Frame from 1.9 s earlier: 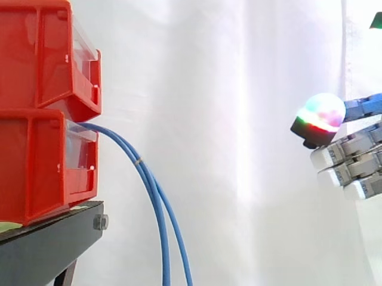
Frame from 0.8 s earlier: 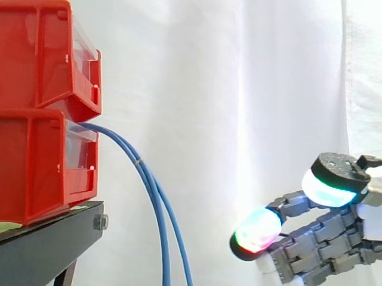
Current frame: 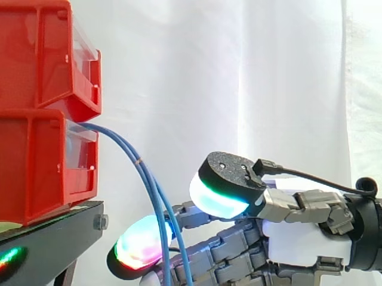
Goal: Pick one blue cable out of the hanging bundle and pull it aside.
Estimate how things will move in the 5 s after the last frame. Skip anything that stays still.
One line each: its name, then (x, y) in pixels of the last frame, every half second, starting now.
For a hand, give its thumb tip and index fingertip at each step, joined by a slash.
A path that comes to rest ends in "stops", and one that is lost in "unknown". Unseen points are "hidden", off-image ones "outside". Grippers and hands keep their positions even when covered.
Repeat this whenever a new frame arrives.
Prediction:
single blue cable: (159, 188) (162, 187) (171, 184) (180, 181) (187, 177) (192, 173) (186, 172) (180, 171) (186, 157) (187, 166) (198, 167)
tied blue cable bundle: (152, 188) (160, 187) (169, 184) (177, 181) (183, 177) (187, 173) (182, 172) (176, 171) (175, 160) (180, 163) (183, 167)
five-fingered robot hand: (213, 200)/(143, 242) (213, 192)/(154, 236) (209, 186)/(158, 220) (206, 179)/(163, 204) (203, 161)/(167, 194) (201, 135)/(170, 189) (190, 137)/(159, 181) (178, 140)/(147, 173) (185, 135)/(146, 152) (184, 118)/(152, 163) (180, 132)/(157, 166)

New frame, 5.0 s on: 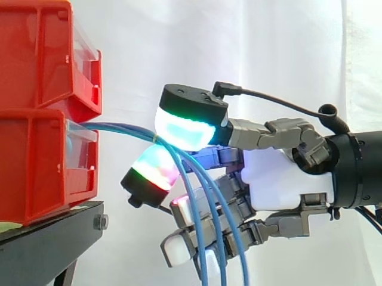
single blue cable: (198, 167) (198, 171) (197, 175) (193, 174) (190, 174) (189, 173) (192, 162) (196, 161) (199, 166) (200, 171) (194, 179)
tied blue cable bundle: (183, 167) (181, 169) (178, 172) (174, 171) (170, 170) (165, 170) (171, 160) (174, 160) (172, 163) (166, 168) (147, 176)
five-fingered robot hand: (180, 132)/(157, 166) (189, 139)/(159, 174) (199, 147)/(162, 181) (198, 147)/(154, 175) (198, 148)/(145, 169) (200, 160)/(141, 165) (183, 121)/(147, 151) (186, 128)/(154, 151) (189, 124)/(157, 156) (192, 126)/(161, 164) (199, 149)/(169, 185)

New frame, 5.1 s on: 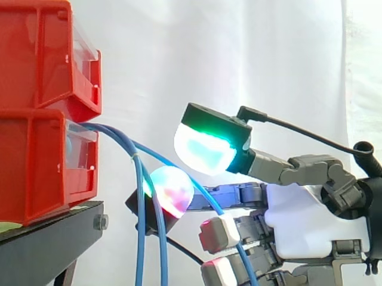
single blue cable: (192, 181) (185, 187) (190, 179) (187, 184) (193, 179) (201, 178) (209, 172) (210, 180) (208, 181) (206, 179) (202, 180)
tied blue cable bundle: (143, 178) (136, 187) (137, 186) (134, 186) stops
five-fingered robot hand: (200, 153)/(170, 189) (195, 164)/(165, 209) (188, 141)/(158, 185) (189, 164)/(160, 192) (188, 151)/(161, 185) (191, 152)/(170, 185) (200, 150)/(186, 183) (211, 164)/(200, 198) (215, 165)/(200, 200) (216, 161)/(196, 198) (214, 158)/(191, 197)

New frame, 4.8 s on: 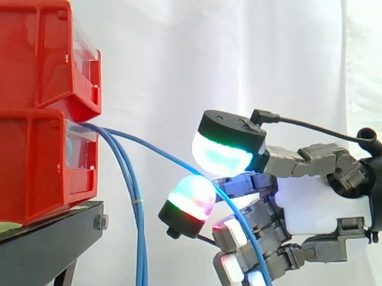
single blue cable: (204, 178) (199, 182) (194, 187) (194, 187) (196, 185) (200, 183) (205, 182) (208, 182) stops
five-fingered robot hand: (217, 159)/(193, 196) (210, 156)/(188, 199) (203, 153)/(183, 203) (200, 158)/(181, 202) (201, 166)/(181, 197) (207, 171)/(187, 196) (215, 170)/(196, 199) (220, 170)/(201, 200) stops

